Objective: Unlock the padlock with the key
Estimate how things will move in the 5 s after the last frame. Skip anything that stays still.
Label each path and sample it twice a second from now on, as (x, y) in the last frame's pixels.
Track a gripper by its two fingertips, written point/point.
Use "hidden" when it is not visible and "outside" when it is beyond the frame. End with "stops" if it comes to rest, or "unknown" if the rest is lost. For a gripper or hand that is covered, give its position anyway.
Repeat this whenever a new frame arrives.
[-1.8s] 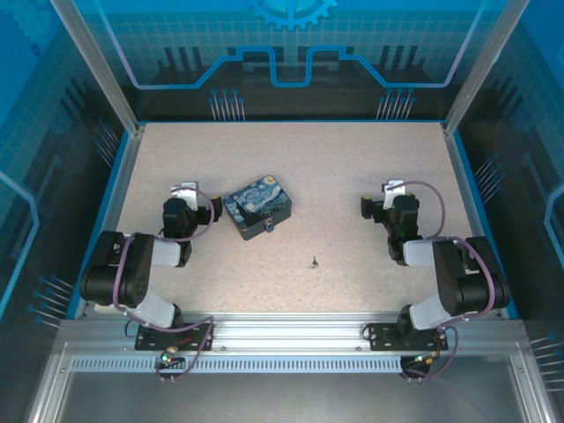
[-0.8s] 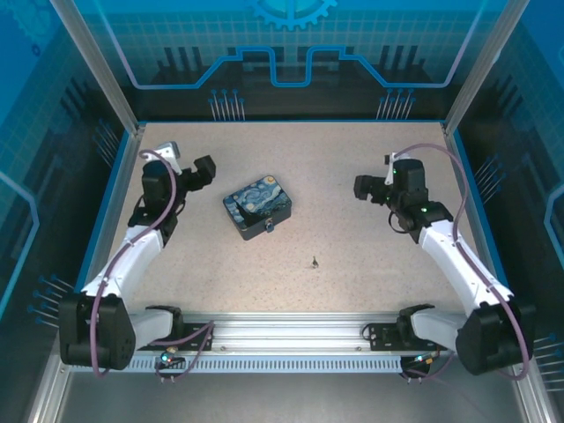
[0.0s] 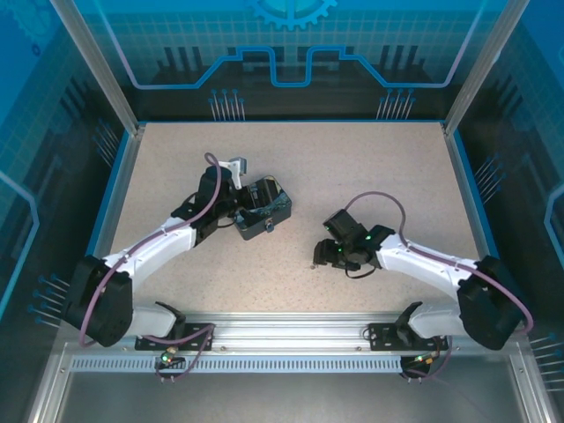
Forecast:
small silver key: (315, 263) (315, 263) (315, 263) (313, 261) (312, 260) (314, 235) (314, 207) (308, 202) (306, 201) stops
robot's left gripper: (251, 192)/(275, 187) (250, 190)/(274, 186) (250, 190)/(274, 186) (249, 191)/(273, 187) (247, 192)/(272, 189) (251, 180)/(274, 183) (285, 181)/(297, 186) (301, 189)/(309, 192) (306, 189)/(309, 190) (306, 190)/(307, 190) (305, 186)/(305, 186)
robot's right gripper: (320, 258)/(338, 261) (314, 259)/(327, 262) (313, 264)/(321, 265) (314, 266)/(319, 267) (315, 263)/(315, 263) (322, 239)/(322, 239) (315, 206)/(315, 206) (308, 203)/(308, 203) (305, 204)/(305, 204) (307, 200)/(307, 200) (318, 196)/(327, 189)

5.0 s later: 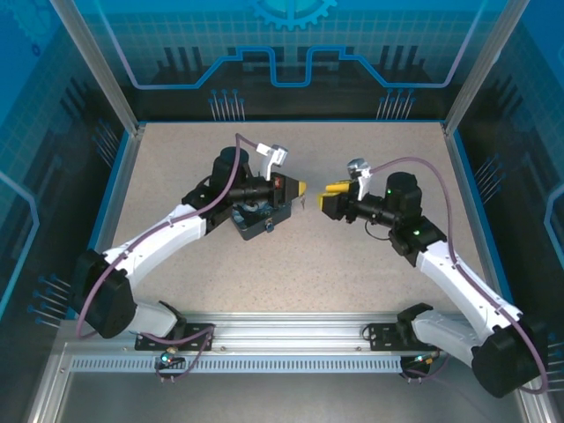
blue Starry Night tin box: (257, 207) (257, 207) (257, 207) (257, 207) (257, 207) (257, 207) (257, 207) (257, 207) (261, 206) (269, 202) (271, 201)
small silver key: (303, 199) (303, 192) (305, 191) (305, 191) (306, 191) (307, 190) (315, 195) (331, 204) (336, 210) (339, 211) (343, 213)
robot's left gripper: (305, 187)/(305, 187) (306, 183)/(306, 184) (307, 183)/(307, 184) (308, 181)/(308, 181) (308, 180)/(308, 180) (305, 180)/(310, 185) (274, 172)/(291, 179) (221, 225)/(250, 217) (225, 224)/(249, 210) (238, 197)/(261, 184) (227, 191)/(254, 182)
robot's right gripper: (318, 196)/(326, 189) (310, 197)/(314, 190) (304, 198)/(307, 192) (303, 194)/(304, 192) (304, 191)/(305, 190) (305, 191)/(305, 191) (315, 199)/(315, 199) (333, 209)/(333, 209) (339, 213)/(339, 213) (342, 215)/(342, 215) (345, 217)/(345, 217)

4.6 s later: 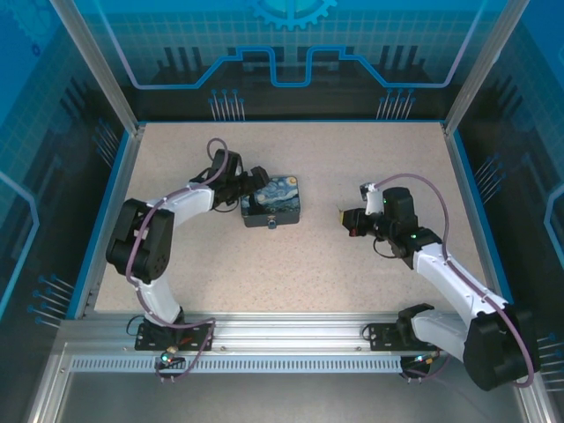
small silver key: (340, 211) (343, 213) (346, 214) (349, 214) (351, 213) (351, 213) (350, 216) (344, 225) (326, 232) (306, 230) (296, 223)
robot's left gripper: (241, 193)/(264, 180) (232, 195)/(258, 189) (250, 229)/(274, 229) (261, 229)/(280, 230) (263, 225)/(278, 225) (262, 223)/(274, 223) (267, 219)/(276, 220) (270, 220)/(279, 220) (274, 215)/(279, 213) (280, 212)/(284, 210) (280, 211)/(283, 208)
robot's right gripper: (342, 216)/(342, 216) (346, 218)/(346, 218) (347, 217)/(347, 217) (351, 216)/(351, 216) (352, 216)/(352, 216) (352, 216)/(352, 216) (352, 217)/(352, 217) (349, 229)/(349, 229) (329, 235)/(329, 235) (309, 232)/(309, 232) (297, 226)/(297, 226)

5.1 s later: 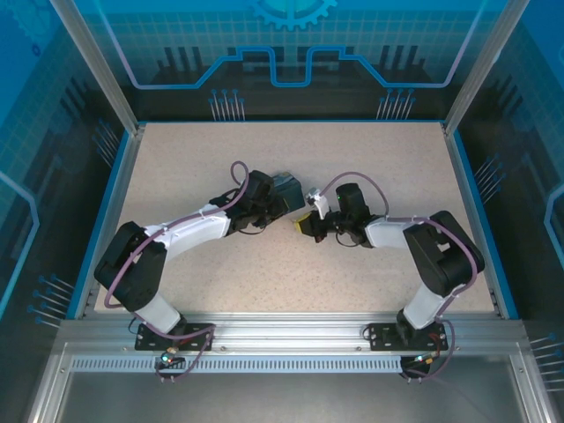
blue Starry Night tin box: (276, 196) (276, 197) (275, 197) (275, 197) (275, 198) (276, 198) (278, 196) (279, 194) (279, 192) (275, 188) (271, 185)
small silver key: (294, 221) (293, 219) (291, 217) (292, 217) (295, 219) (300, 218) (310, 216) (323, 214) (338, 210) stops
robot's left gripper: (280, 211)/(283, 209) (279, 211)/(283, 209) (279, 211)/(282, 209) (279, 211)/(282, 209) (278, 209)/(281, 207) (280, 209)/(282, 207) (281, 207)/(283, 204) (284, 213)/(298, 208) (289, 217)/(306, 212) (255, 203)/(273, 199) (267, 208)/(288, 208)
robot's right gripper: (296, 225)/(296, 225) (295, 222)/(295, 222) (294, 219)/(294, 219) (293, 219)/(293, 219) (297, 223)/(297, 223) (296, 218)/(296, 218) (297, 222)/(297, 222) (329, 209)/(329, 209) (340, 212)/(340, 212) stops

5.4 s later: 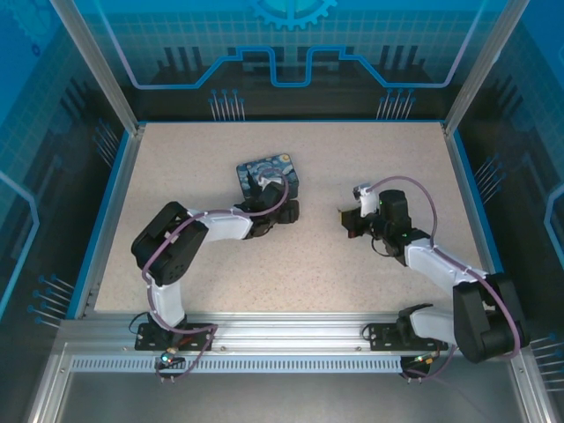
small silver key: (340, 211) (305, 182) (277, 160) (279, 164) (280, 167) stops
robot's left gripper: (268, 208)/(291, 208) (263, 207)/(285, 205) (264, 206)/(285, 204) (264, 206)/(285, 203) (268, 202)/(288, 199) (276, 199)/(293, 197) (278, 200)/(291, 198) (274, 198)/(283, 194) stops
robot's right gripper: (341, 214)/(341, 214) (310, 172)/(310, 172) (278, 164)/(278, 164) (280, 172)/(280, 172) stops

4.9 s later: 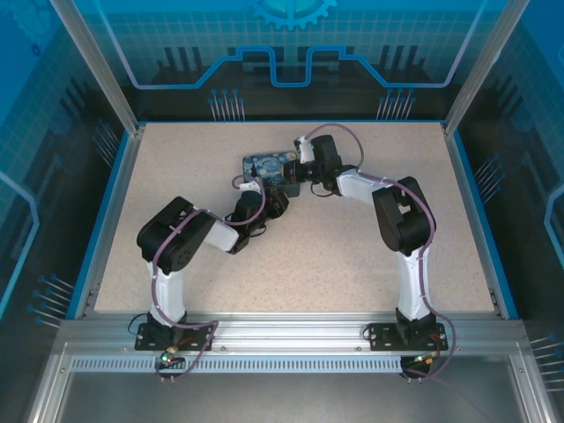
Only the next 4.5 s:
robot's left gripper: (276, 200)/(285, 197) (277, 200)/(282, 198) (277, 191)/(285, 188) (269, 193)/(283, 188) (268, 201)/(288, 197) (271, 196)/(292, 195) (277, 196)/(294, 196) (267, 198)/(285, 195) (264, 196)/(279, 194) (268, 195)/(280, 194)

